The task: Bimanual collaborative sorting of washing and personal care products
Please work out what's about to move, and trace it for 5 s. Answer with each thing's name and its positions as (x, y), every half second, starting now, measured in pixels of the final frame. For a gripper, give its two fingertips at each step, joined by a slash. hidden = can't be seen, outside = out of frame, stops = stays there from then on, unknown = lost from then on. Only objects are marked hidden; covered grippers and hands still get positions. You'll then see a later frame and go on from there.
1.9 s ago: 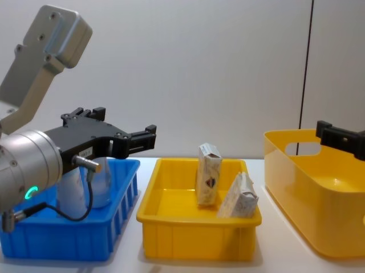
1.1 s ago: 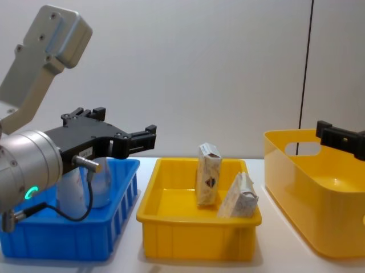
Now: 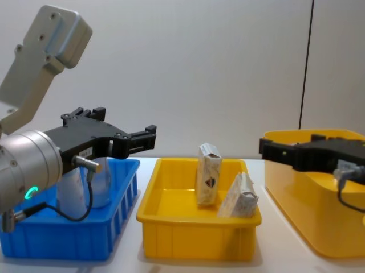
white patterned soap pack: (237, 202) (237, 202) (237, 202) (237, 202) (236, 201) (233, 200) (223, 199) (219, 196) (222, 188) (251, 162) (281, 135)
right gripper: (263, 147)/(317, 141) (243, 168)/(293, 166) (226, 189)/(270, 187) (217, 198)/(258, 194) (210, 198)/(251, 193) (203, 197)/(244, 192) (199, 197)/(236, 192) (203, 197)/(229, 192) (210, 189)/(232, 185) (239, 160)/(261, 157) (268, 131)/(289, 129)

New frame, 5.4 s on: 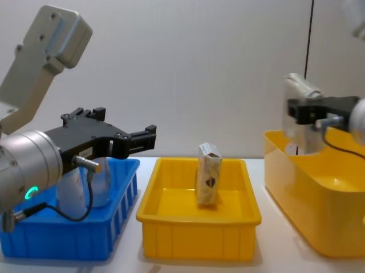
blue and white cleanser tube: (70, 177) (70, 177) (70, 177) (70, 177) (70, 177) (70, 177) (70, 177) (70, 177) (70, 177) (73, 172) (80, 161)
left gripper: (100, 115)/(152, 136) (100, 115)/(152, 136) (100, 115)/(152, 136) (91, 117)/(142, 138) (68, 121)/(119, 140) (44, 126)/(96, 143) (46, 145)/(95, 158) (54, 161)/(91, 172) (66, 164)/(85, 170) (76, 153)/(83, 155) (81, 124)/(88, 126)
right gripper: (291, 108)/(313, 106) (298, 115)/(329, 111) (305, 123)/(346, 116) (309, 126)/(355, 118) (307, 123)/(354, 115) (306, 121)/(353, 113) stops

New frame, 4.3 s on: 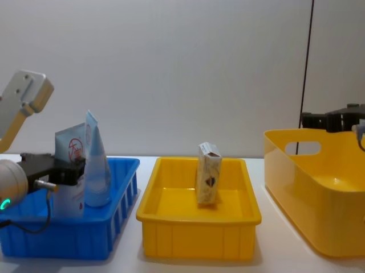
blue and white cleanser tube: (70, 176) (77, 165) (85, 155) (105, 129) (129, 101) (167, 91) (207, 87) (239, 88) (250, 90) (254, 92) (255, 92)
left gripper: (74, 165)/(82, 167) (79, 135)/(86, 138) (83, 106)/(90, 108) (102, 75)/(109, 78) (125, 44)/(132, 47) (163, 32)/(171, 34) (206, 25)/(213, 26) (240, 24)/(248, 26) (252, 26)/(260, 29) (256, 27)/(264, 29) (258, 27)/(266, 29)
right gripper: (305, 120)/(352, 111) (305, 120)/(352, 111) (305, 120)/(352, 111) (305, 120)/(352, 111) (305, 120)/(352, 111) (302, 121)/(349, 112) (299, 122)/(345, 113) (288, 126)/(332, 115) (282, 132)/(322, 119) (282, 138)/(319, 121) (264, 139)/(298, 119)

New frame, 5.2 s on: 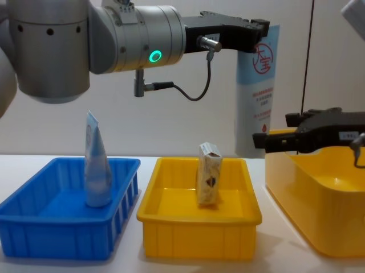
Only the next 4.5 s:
blue and white cleanser tube: (255, 92) (255, 92) (255, 92) (253, 93) (251, 93) (254, 90) (286, 91) (318, 94) (348, 108) (355, 129)
left gripper: (258, 27)/(266, 29) (258, 27)/(266, 29) (258, 27)/(266, 29) (258, 27)/(266, 29) (257, 25)/(270, 30) (250, 23)/(282, 32) (245, 21)/(286, 34) (241, 20)/(290, 36) stops
right gripper: (257, 140)/(291, 120) (244, 143)/(278, 123) (229, 145)/(262, 126) (224, 143)/(250, 130) (222, 143)/(246, 131) (224, 140)/(249, 129) (257, 139)/(282, 130) (292, 139)/(316, 132) (326, 148)/(350, 139) (336, 155)/(364, 142)

